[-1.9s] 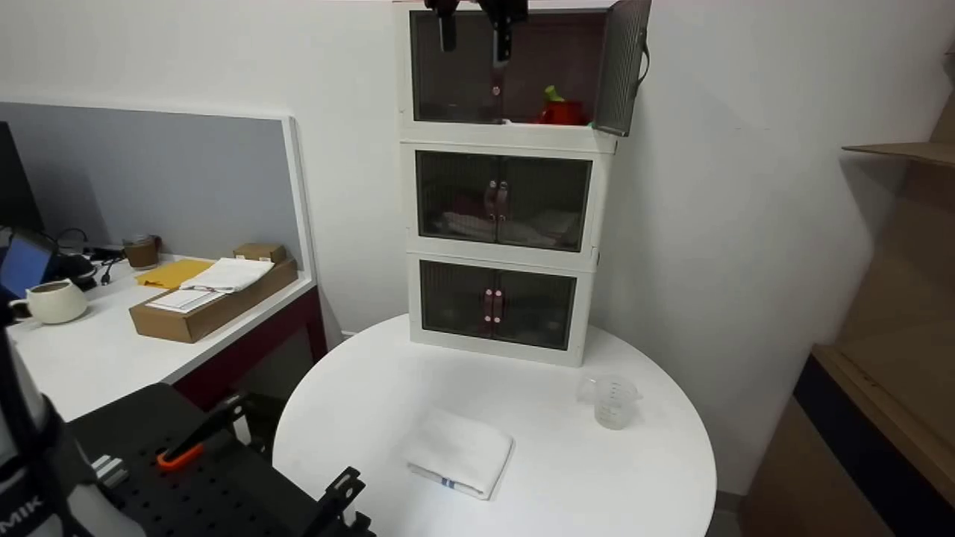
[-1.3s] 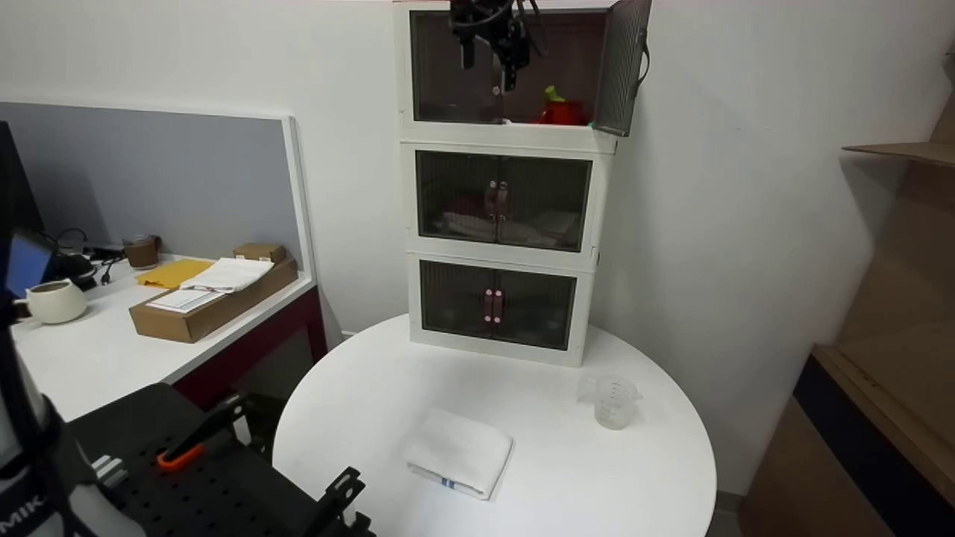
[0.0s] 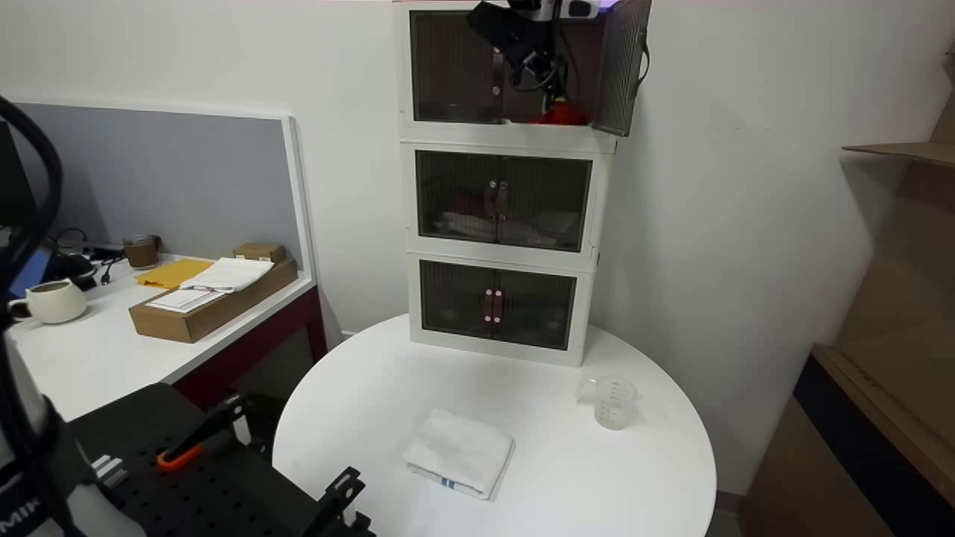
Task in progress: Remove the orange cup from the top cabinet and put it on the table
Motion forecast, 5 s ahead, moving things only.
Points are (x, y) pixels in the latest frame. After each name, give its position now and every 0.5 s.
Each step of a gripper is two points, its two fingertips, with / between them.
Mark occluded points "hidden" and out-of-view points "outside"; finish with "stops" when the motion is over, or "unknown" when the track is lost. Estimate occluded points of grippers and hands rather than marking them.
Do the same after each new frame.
red-orange cup: (563, 116) (563, 116) (563, 116) (563, 116) (563, 116) (563, 116) (563, 116) (564, 114) (560, 106) (556, 97) (539, 95)
gripper: (547, 110)/(518, 87) (542, 115)/(516, 92) (545, 118)/(519, 95) (556, 114)/(528, 93) (560, 119)/(532, 100) (560, 127)/(534, 110) (550, 124)/(540, 117) (548, 120)/(544, 118) (548, 117)/(544, 114) (538, 100)/(534, 97) (524, 89)/(519, 86)

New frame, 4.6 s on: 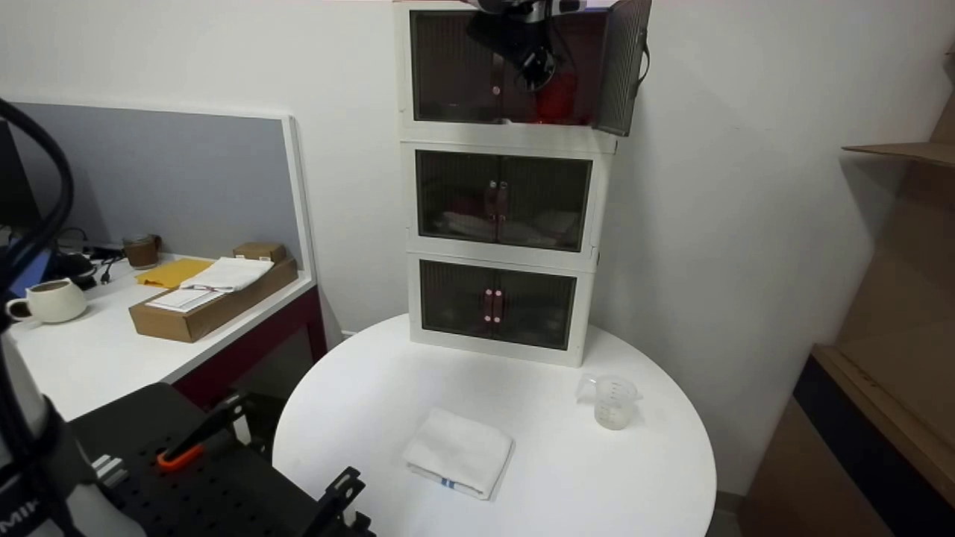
red-orange cup: (555, 95) (536, 95) (543, 106) (526, 194) (545, 282) (592, 344) (616, 381) (612, 413) (600, 446) stops
green toy vegetable: hidden hidden (536, 79) (517, 164) (534, 252) (579, 317) (604, 357) (602, 389) (592, 421) (590, 432) (589, 433)
gripper: (537, 96)/(532, 93) (518, 91)/(513, 88) (517, 107)/(511, 104) (496, 190)/(491, 186) (515, 274)/(511, 270) (562, 344)/(559, 339) (591, 374)/(588, 369) (588, 408)/(586, 403) (570, 442)/(568, 436) (568, 435)/(561, 417) (553, 399)/(539, 365)

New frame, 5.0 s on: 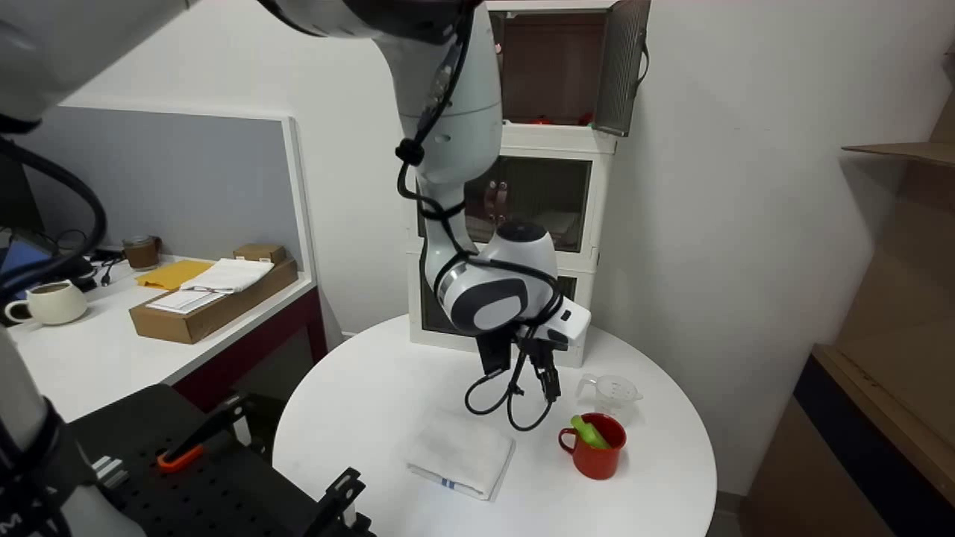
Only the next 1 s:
gripper: (553, 399)/(539, 365) (506, 324)/(486, 292) (447, 255)/(415, 229)

